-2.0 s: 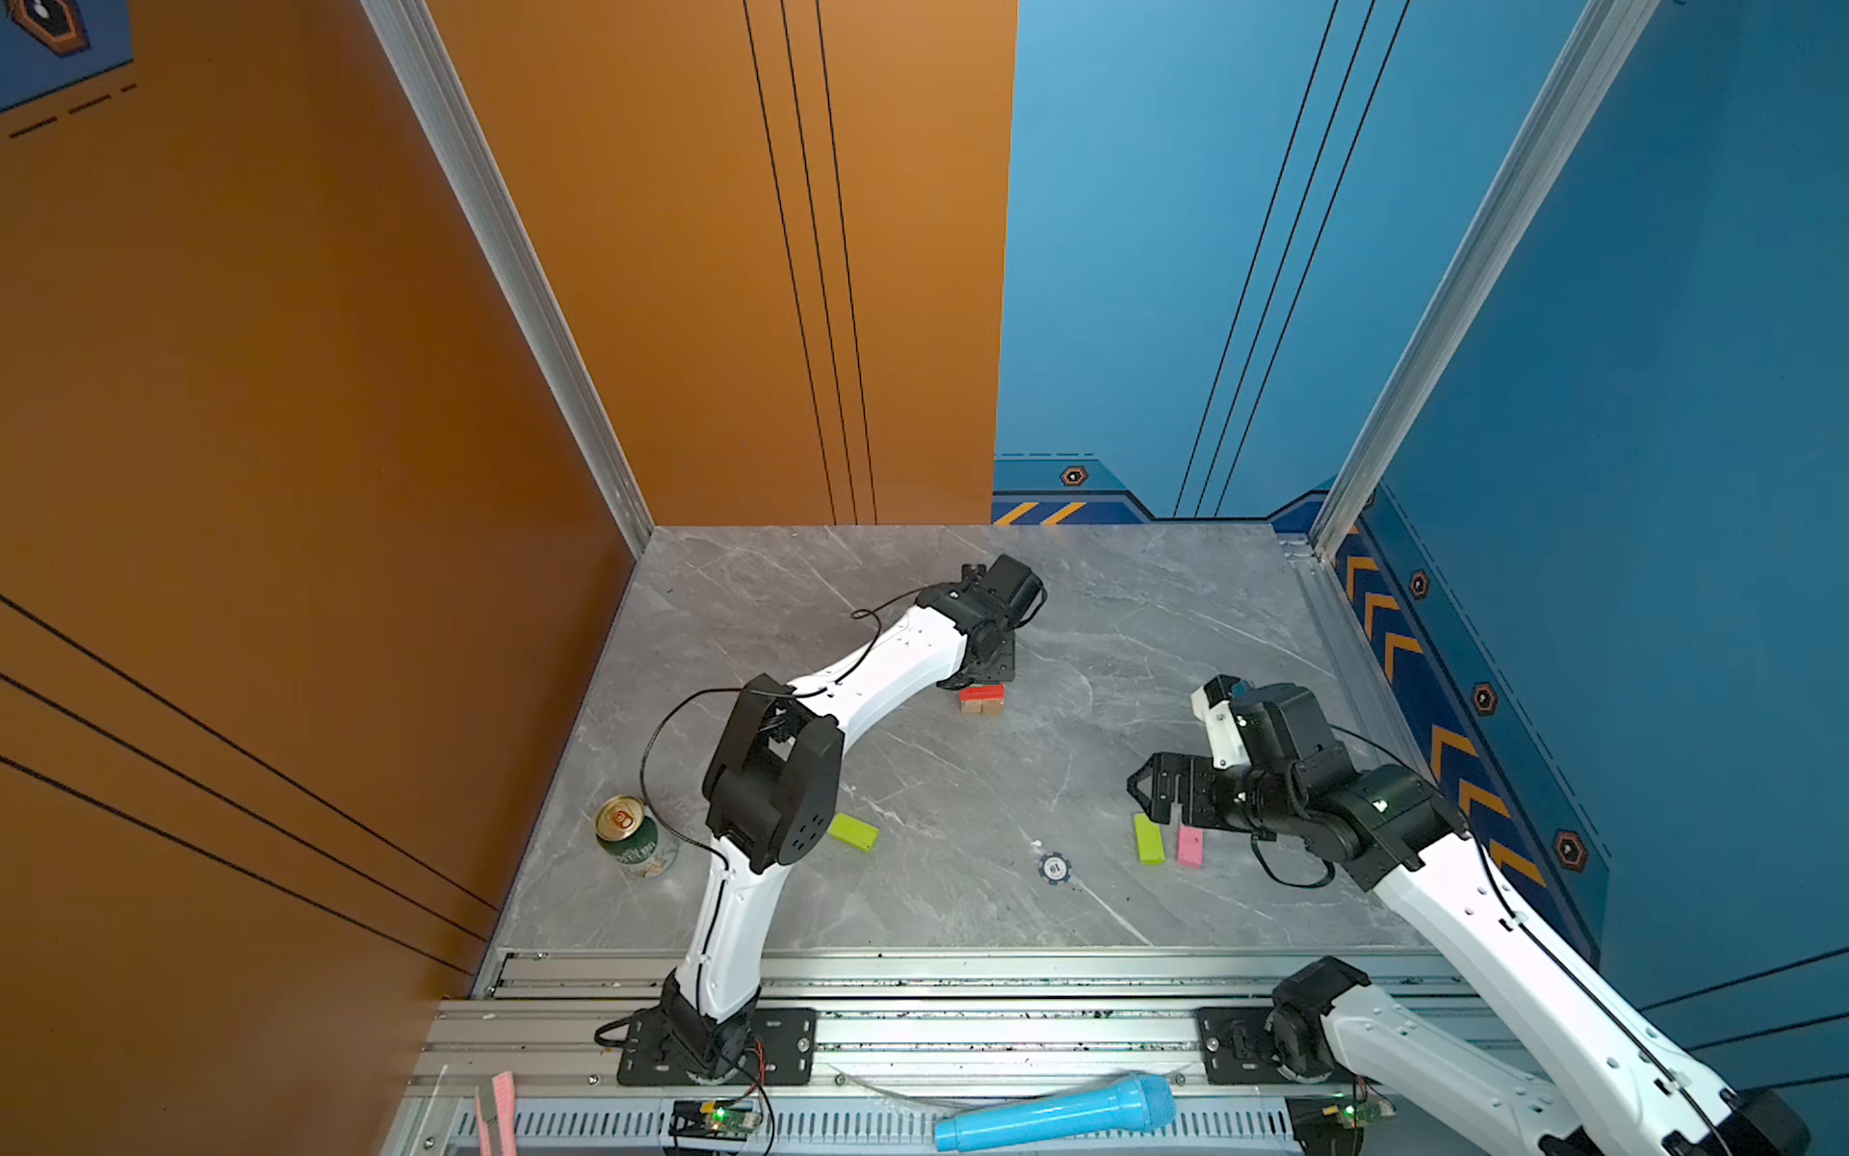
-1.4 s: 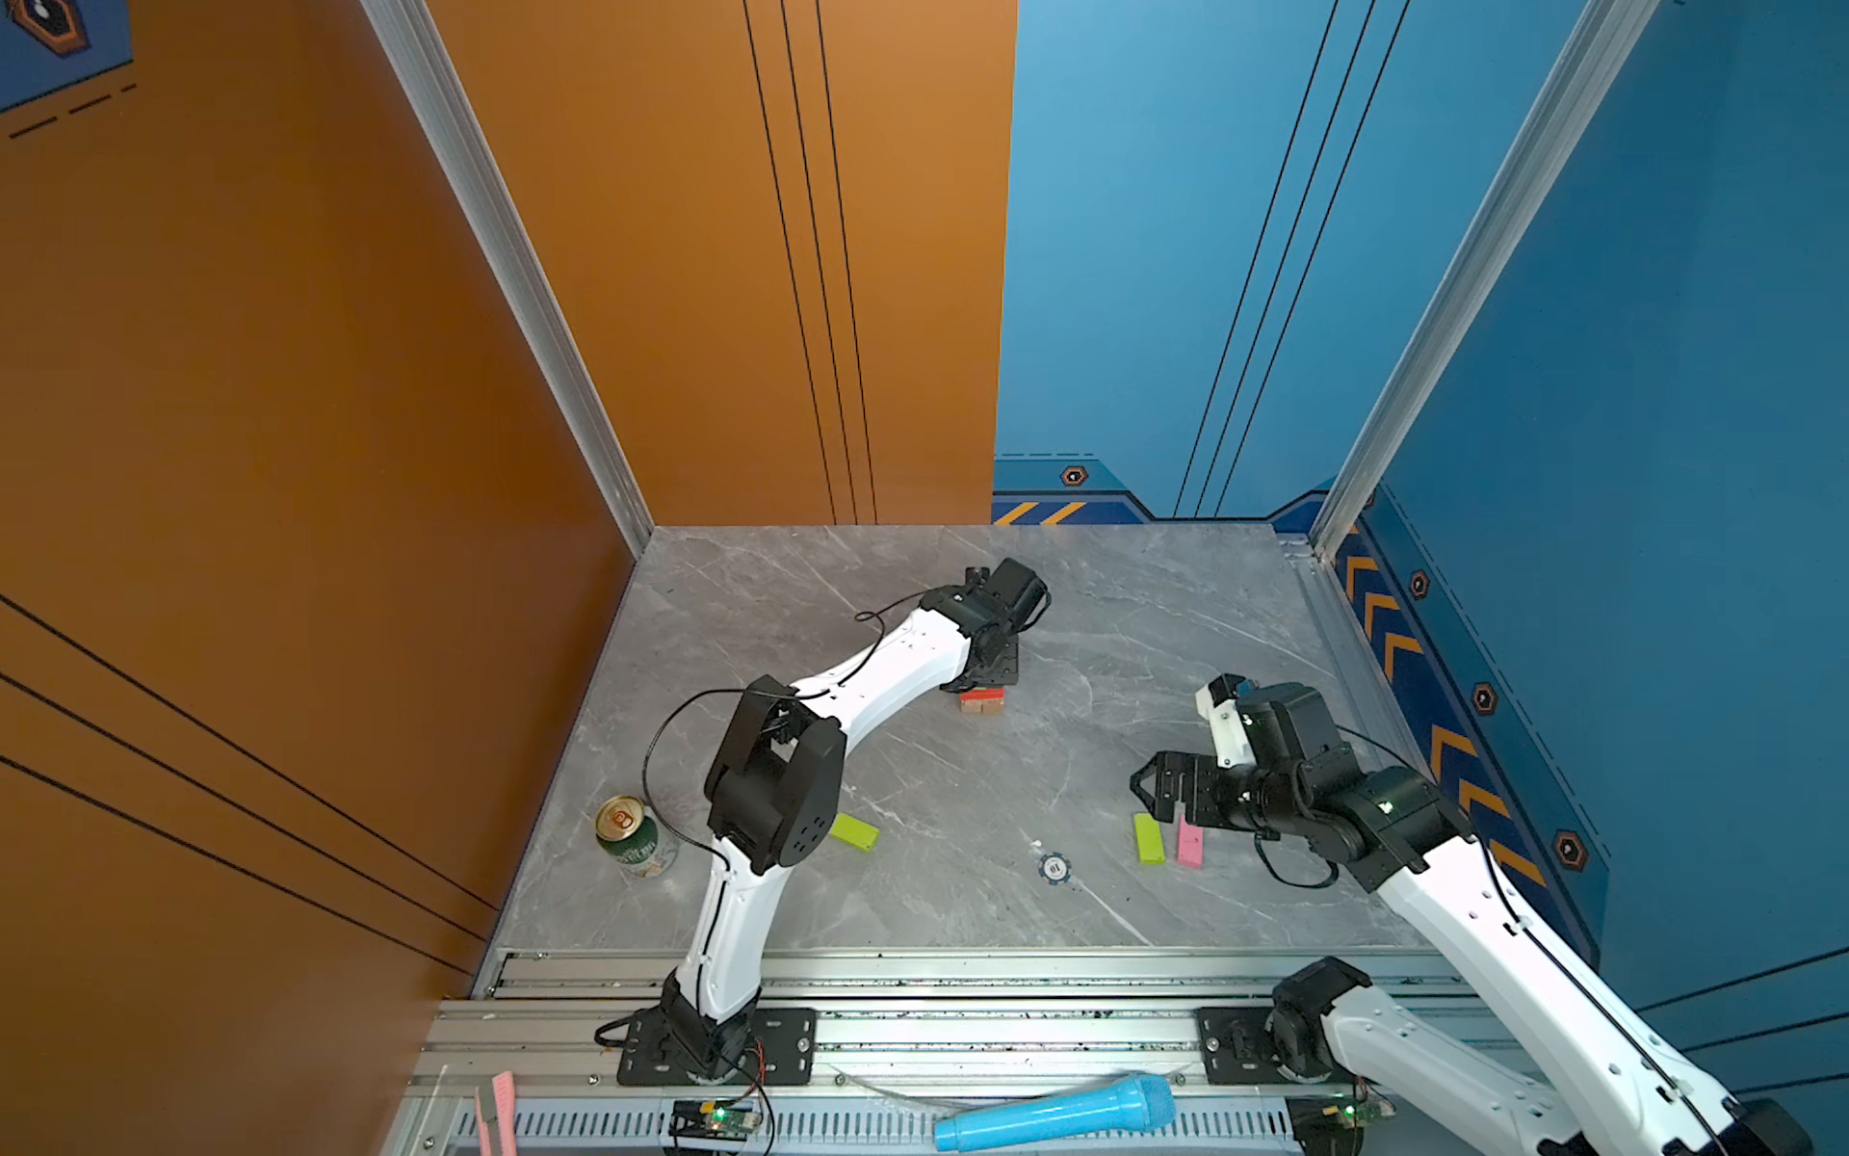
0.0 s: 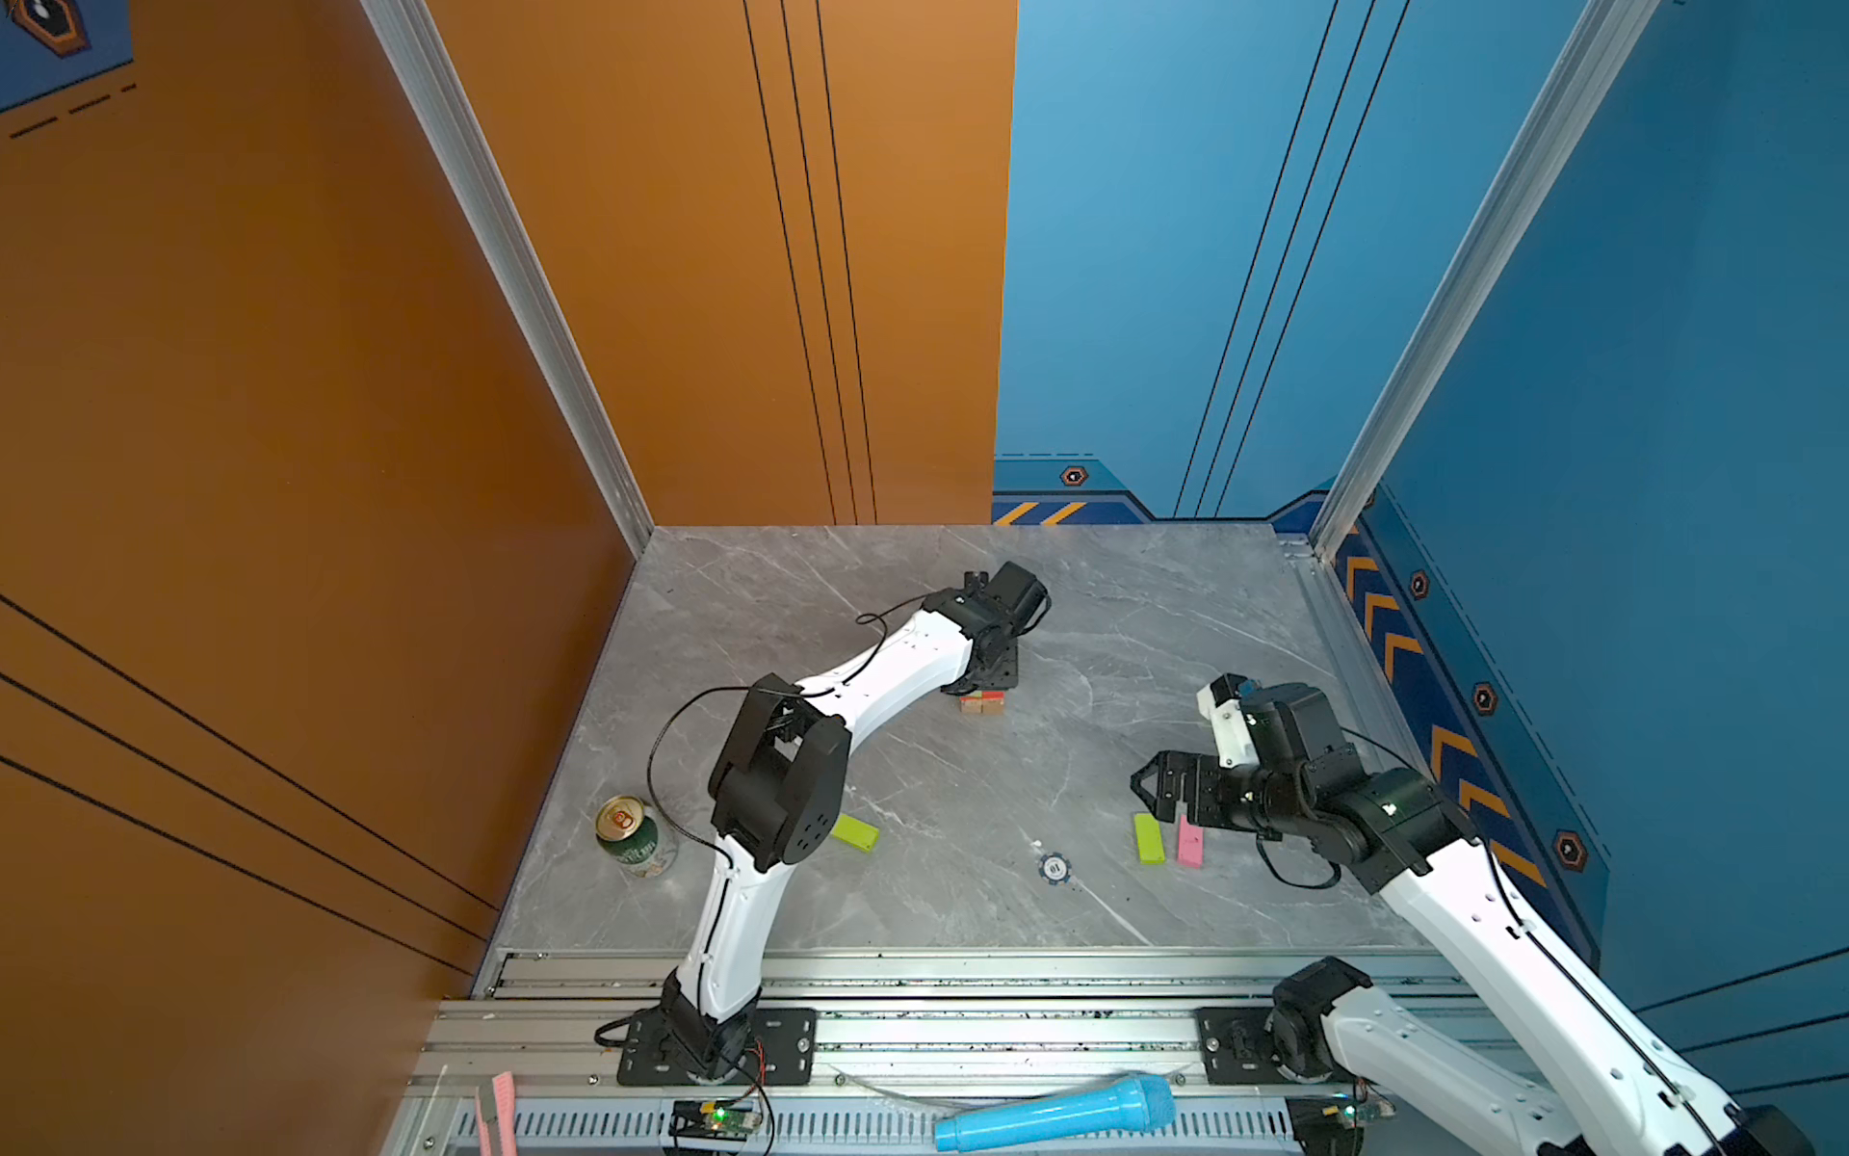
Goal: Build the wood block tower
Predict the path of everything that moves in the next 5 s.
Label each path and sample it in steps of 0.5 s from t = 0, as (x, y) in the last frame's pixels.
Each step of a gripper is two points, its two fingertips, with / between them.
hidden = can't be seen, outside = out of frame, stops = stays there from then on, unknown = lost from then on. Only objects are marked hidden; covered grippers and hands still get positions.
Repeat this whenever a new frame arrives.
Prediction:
robot's left gripper: (963, 671)/(993, 672) (965, 671)/(992, 672) (965, 673)/(991, 674) (965, 674)/(988, 674) (963, 675)/(989, 676) (958, 675)/(995, 676) (966, 653)/(1010, 655) (914, 641)/(982, 644) (856, 757)/(936, 773) (840, 813)/(918, 829) (871, 811)/(947, 832)
robot's right gripper: (1133, 783)/(1202, 792) (1134, 782)/(1203, 792) (1136, 781)/(1205, 791) (1138, 780)/(1207, 789) (1138, 779)/(1206, 790) (1139, 779)/(1207, 789) (1137, 780)/(1205, 791) (1131, 782)/(1200, 794) (1137, 794)/(1192, 806) (1126, 820)/(1177, 829) (1127, 832)/(1165, 838)

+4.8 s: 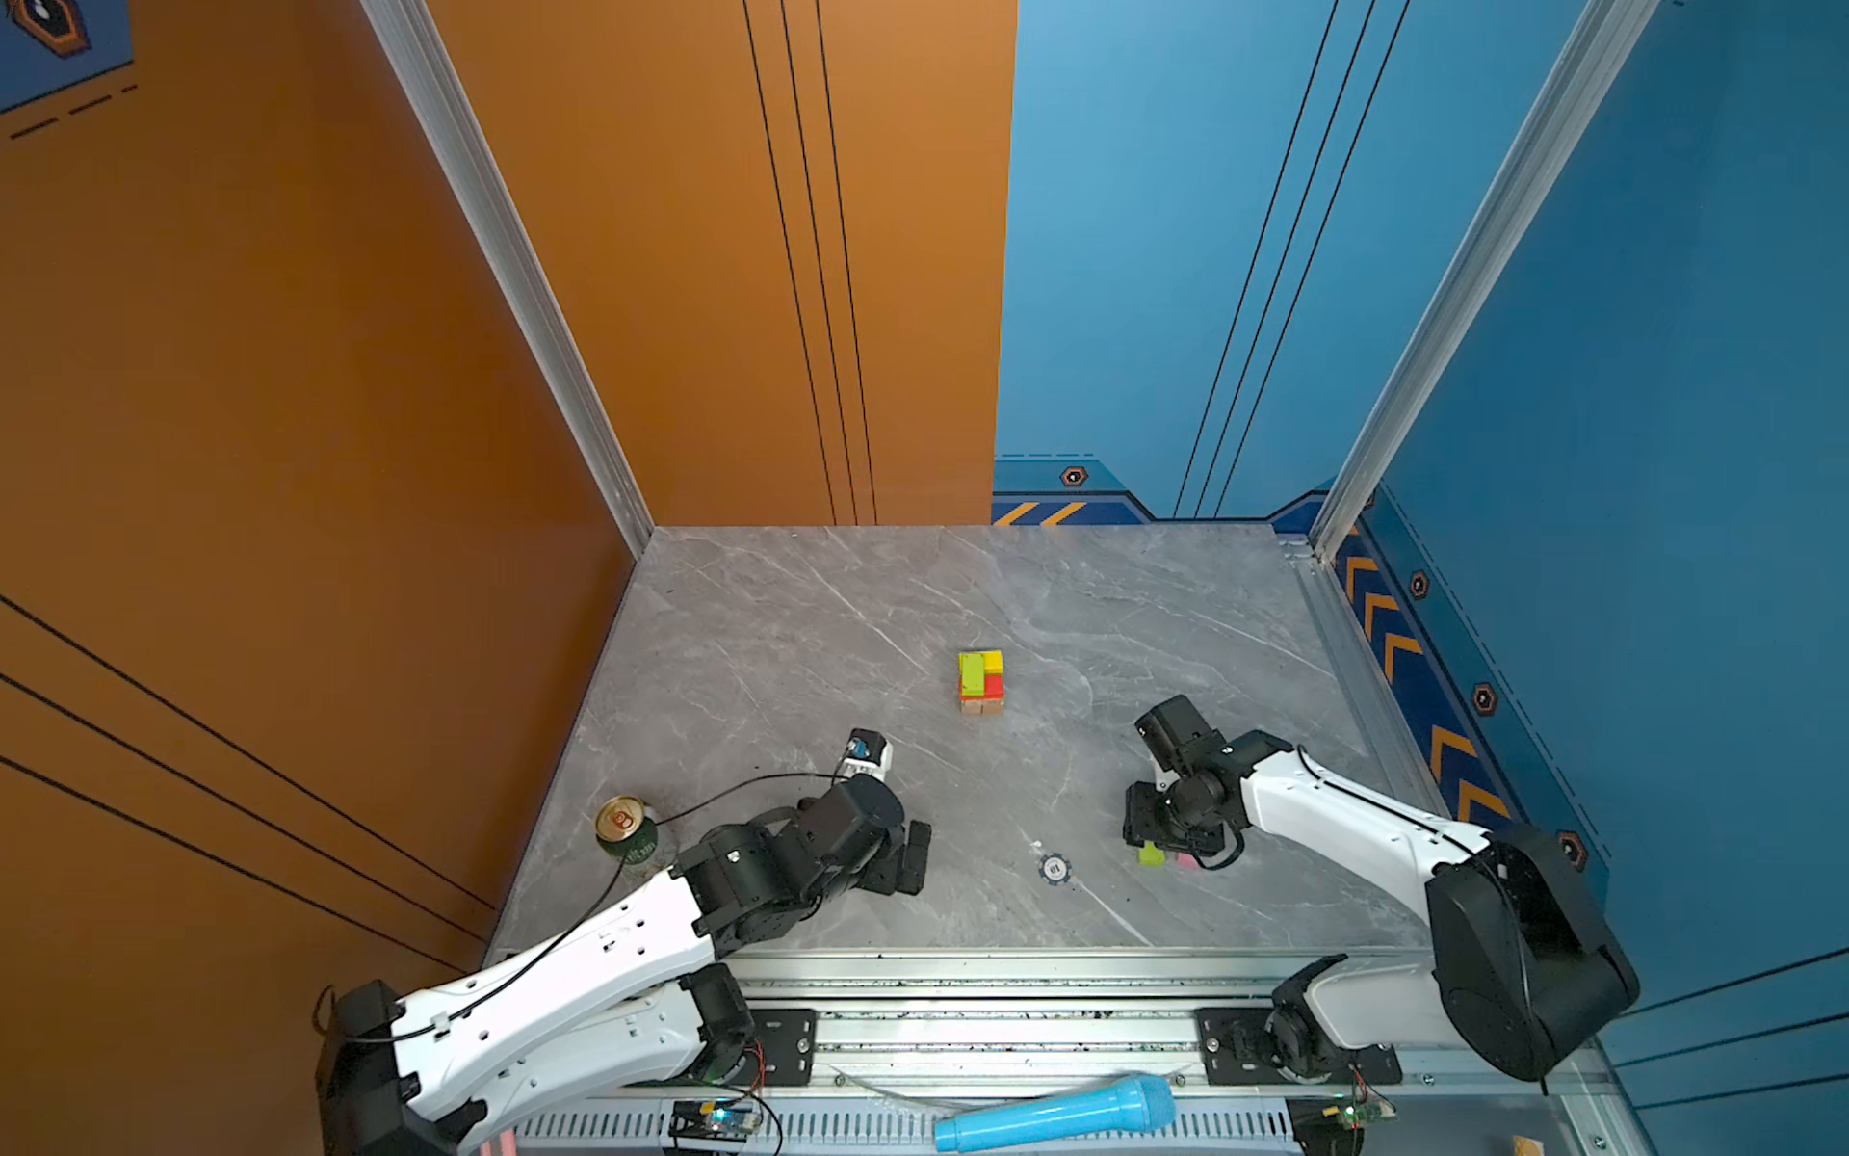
lime green block: (1150, 841) (1148, 839) (1147, 838) (1141, 838) (1133, 824) (1077, 747) (1030, 689) (1007, 669) stops
robot's left gripper: (853, 818)/(929, 836) (880, 803)/(955, 826) (866, 796)/(941, 815) (862, 795)/(937, 812) (854, 796)/(929, 810) (839, 780)/(914, 786) (844, 755)/(915, 752) (851, 743)/(920, 736) stops
robot's right gripper: (1125, 834)/(1168, 842) (1131, 835)/(1162, 840) (1129, 841)/(1155, 843) (1129, 841)/(1151, 843) (1118, 823)/(1140, 825) (1068, 746)/(1089, 748) (1016, 689)/(1035, 690) (994, 674)/(1013, 674) stops

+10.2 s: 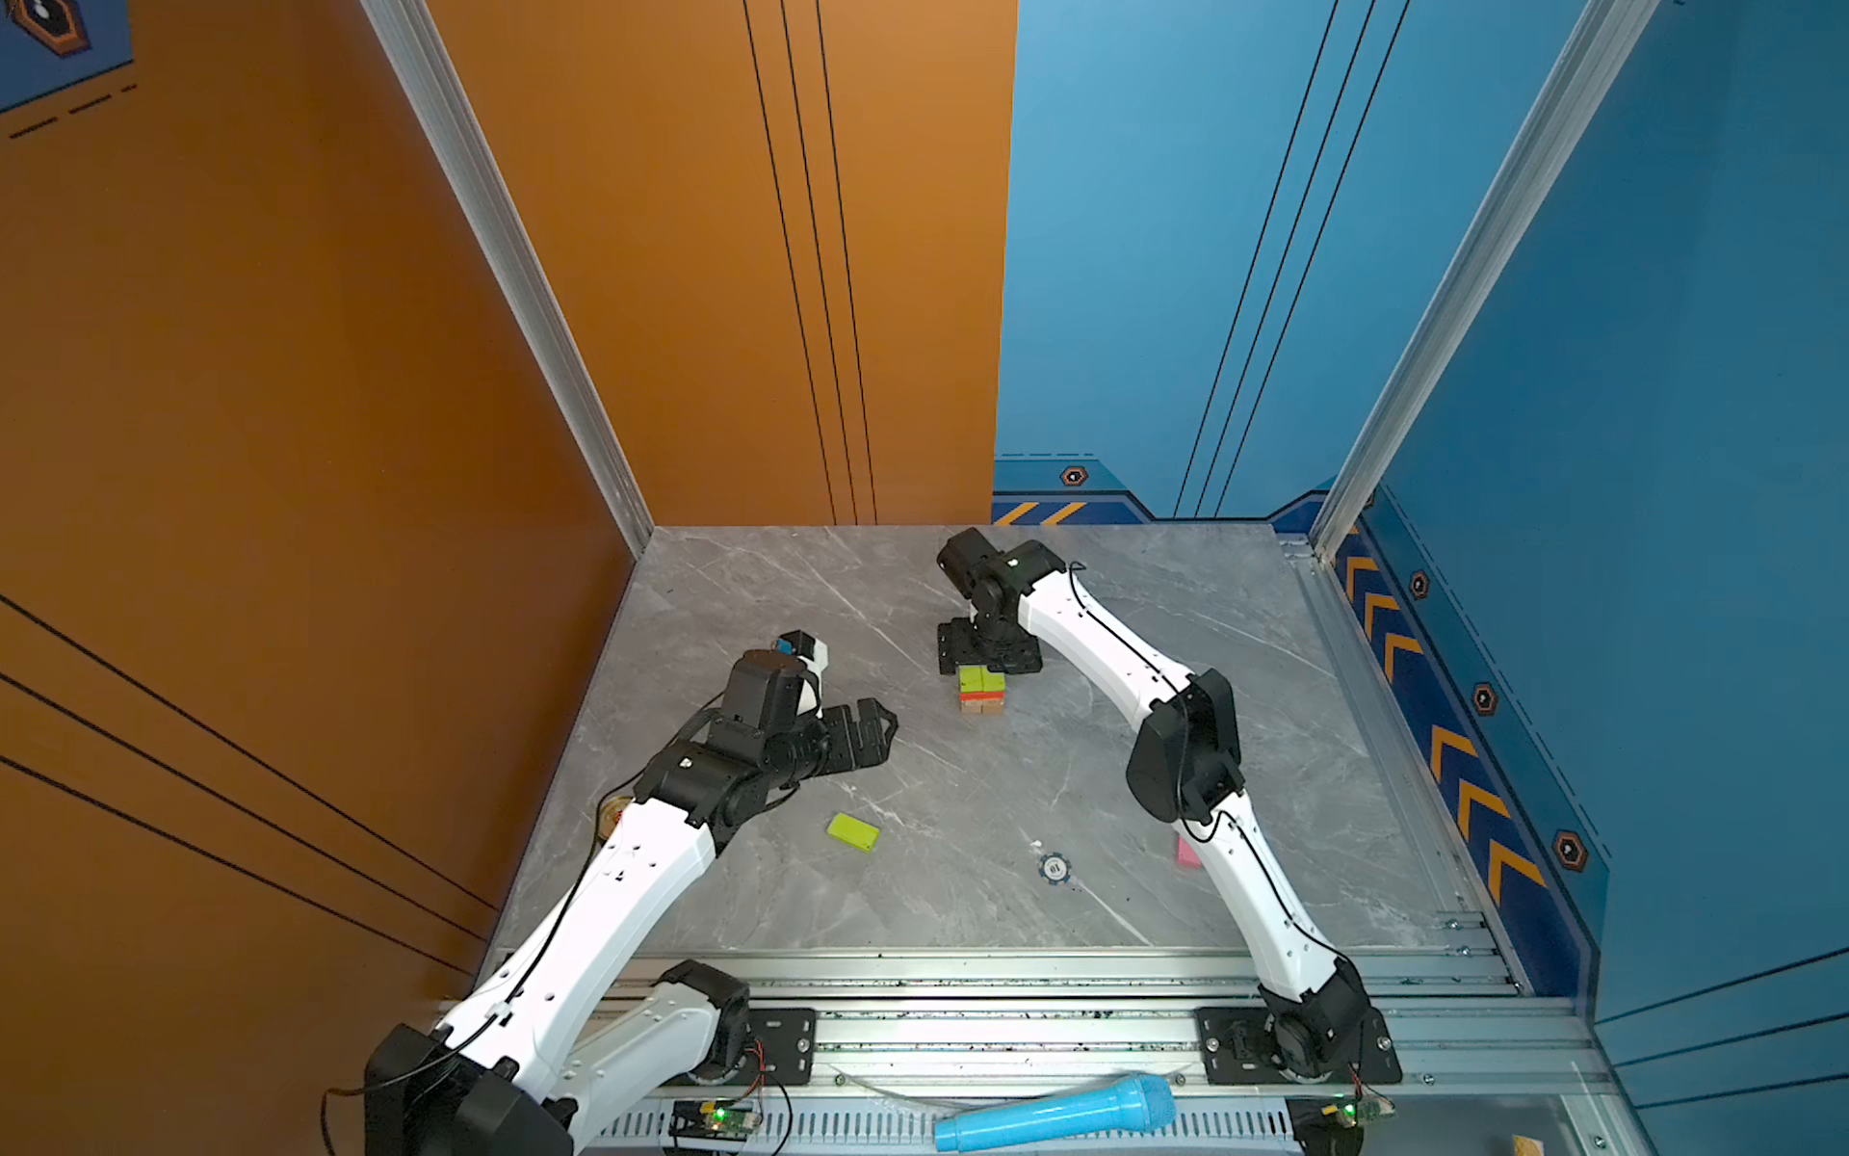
robot's left gripper: (828, 734)/(895, 722) (821, 734)/(889, 721) (895, 798)/(969, 814) (941, 849)/(1020, 879) (968, 843)/(1046, 877) (963, 827)/(1040, 860) (936, 816)/(1011, 840) (923, 800)/(998, 820) (916, 801)/(991, 821) (913, 803)/(989, 822) (901, 799)/(977, 815)
robot's right gripper: (950, 671)/(1009, 670) (970, 624)/(1042, 624) (1094, 752)/(1173, 754) (1153, 826)/(1225, 837) (1165, 840)/(1240, 857) (1174, 852)/(1240, 871) (1174, 858)/(1218, 870) (1173, 849)/(1209, 859) (1174, 843)/(1202, 850) (1174, 844)/(1197, 850) (1154, 802)/(1176, 807)

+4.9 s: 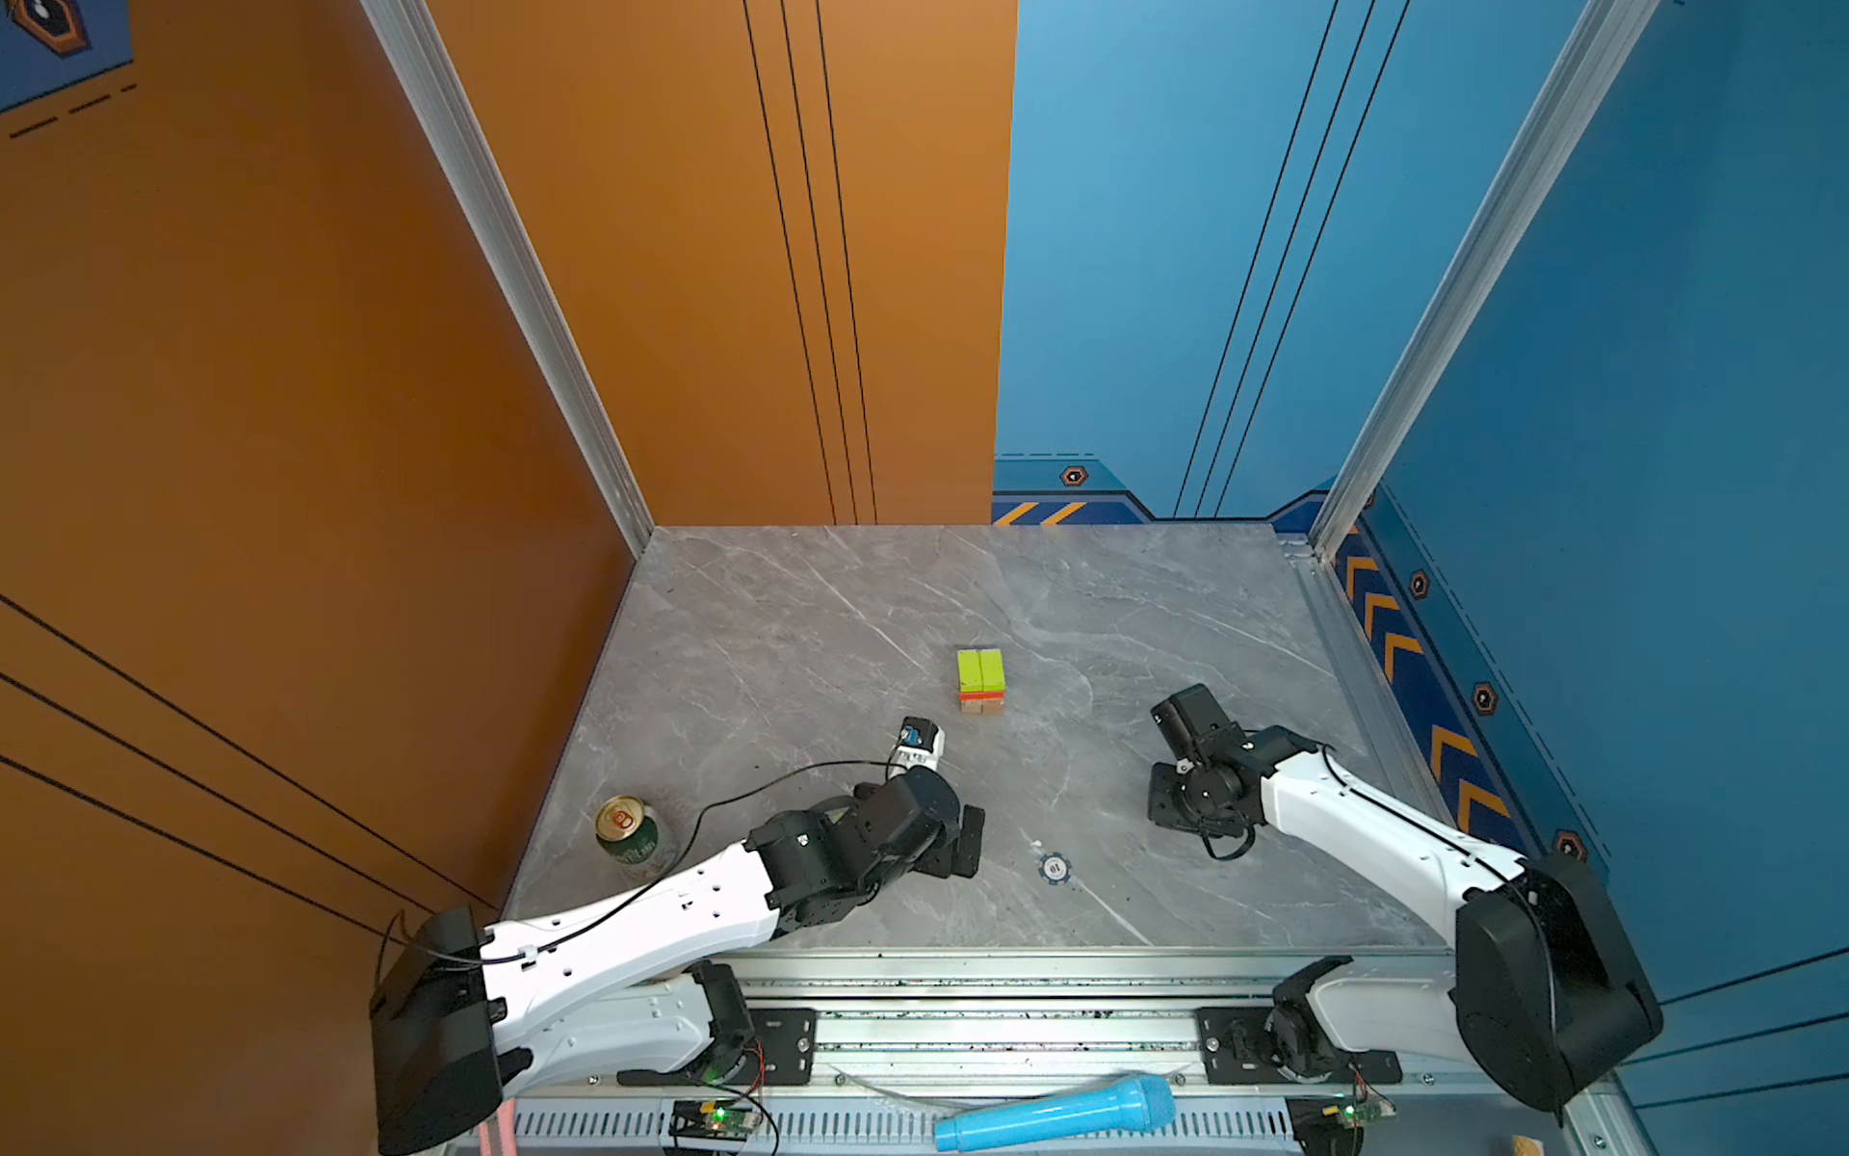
robot's left gripper: (907, 801)/(982, 818) (869, 787)/(946, 797) (845, 781)/(921, 783) (831, 775)/(906, 771) (824, 773)/(898, 767) (819, 776)/(892, 769) stops
robot's right gripper: (1160, 812)/(1182, 817) (1109, 762)/(1131, 765) (1031, 705)/(1052, 703) (990, 672)/(1010, 670) (976, 662)/(996, 659) stops

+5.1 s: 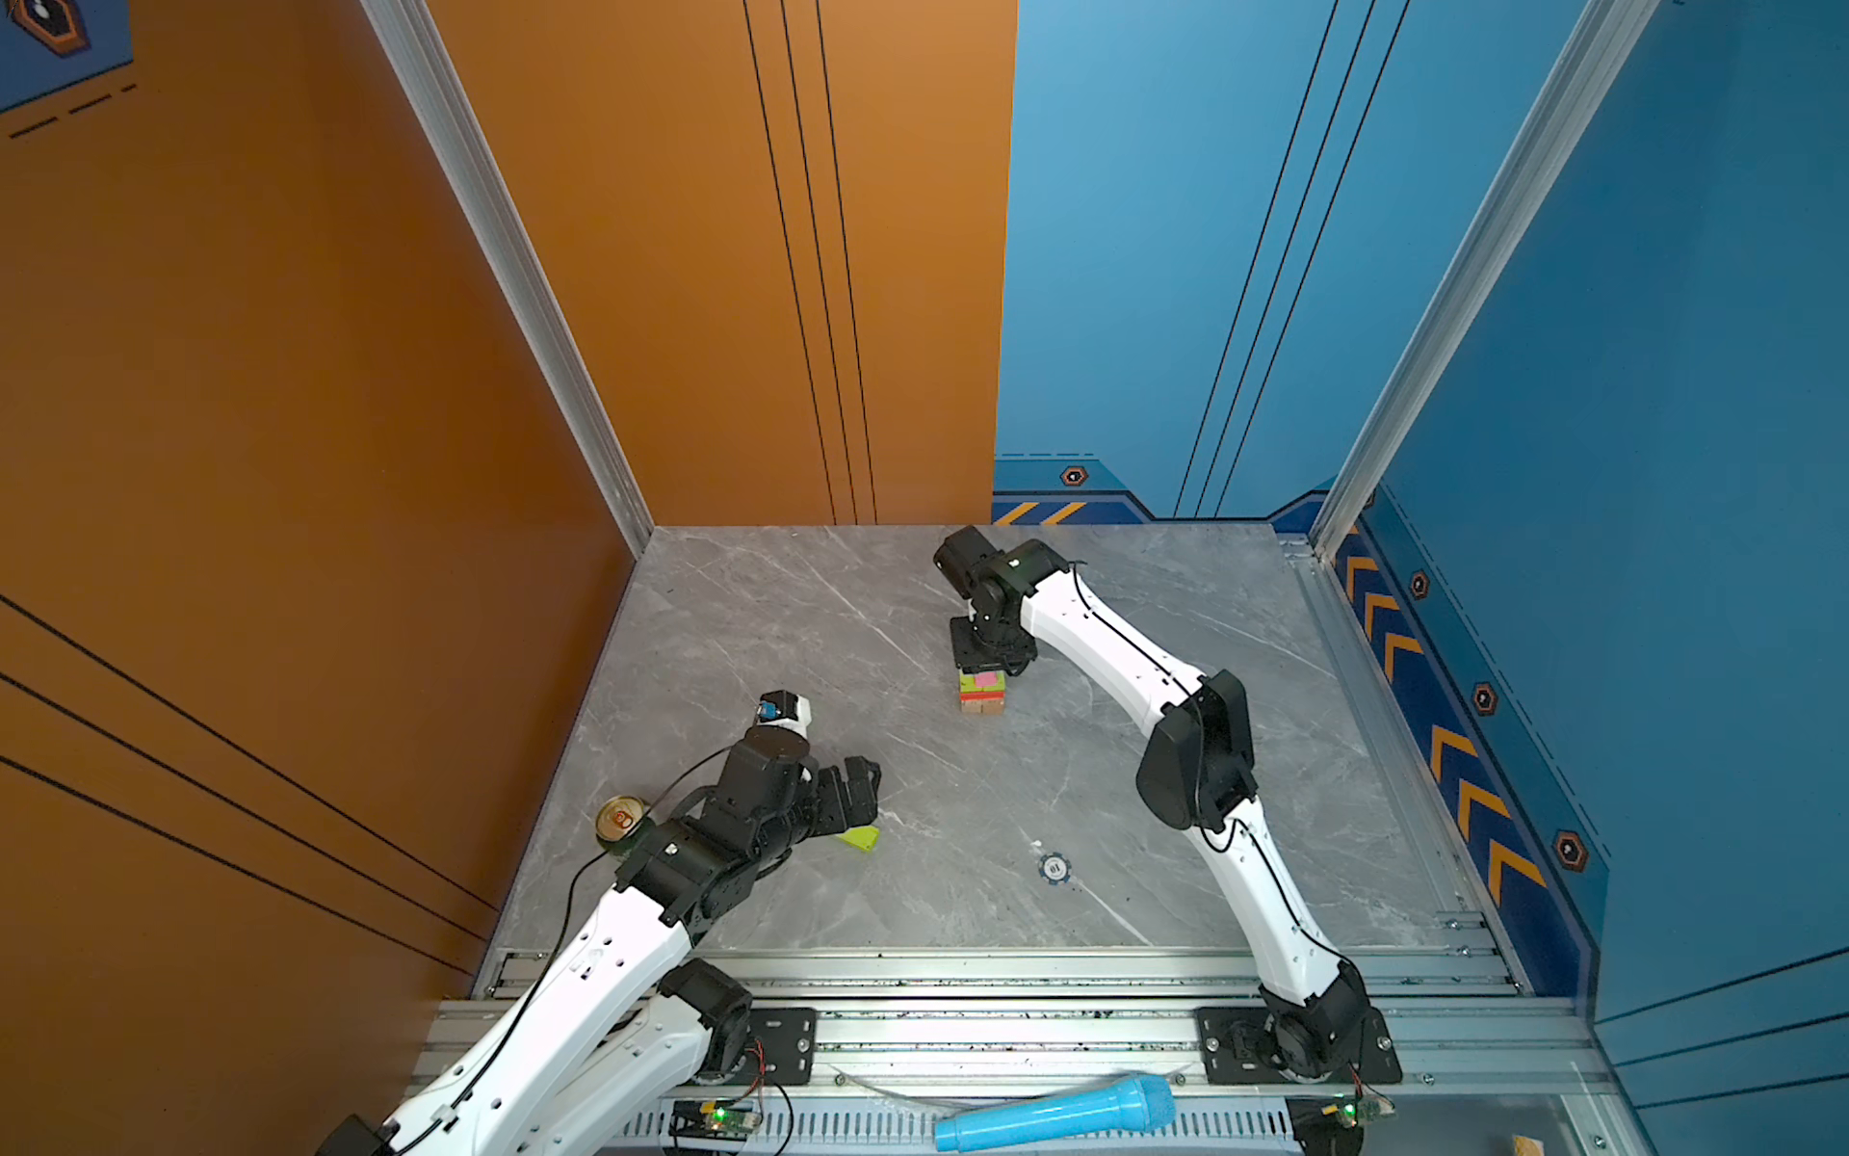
robot's left gripper: (807, 782)/(878, 771) (807, 782)/(877, 771) (805, 781)/(876, 769) (804, 780)/(874, 768) (804, 814)/(872, 797) (829, 866)/(904, 853) (807, 873)/(879, 842) (820, 857)/(890, 821) (826, 854)/(878, 819) (829, 851)/(876, 817) (831, 850)/(861, 828)
robot's right gripper: (970, 667)/(995, 664) (973, 667)/(995, 665) (971, 665)/(995, 664) (961, 657)/(1000, 656) (971, 648)/(1047, 642) (1057, 769)/(1134, 758) (1111, 784)/(1187, 782) (1101, 798)/(1171, 797) stops

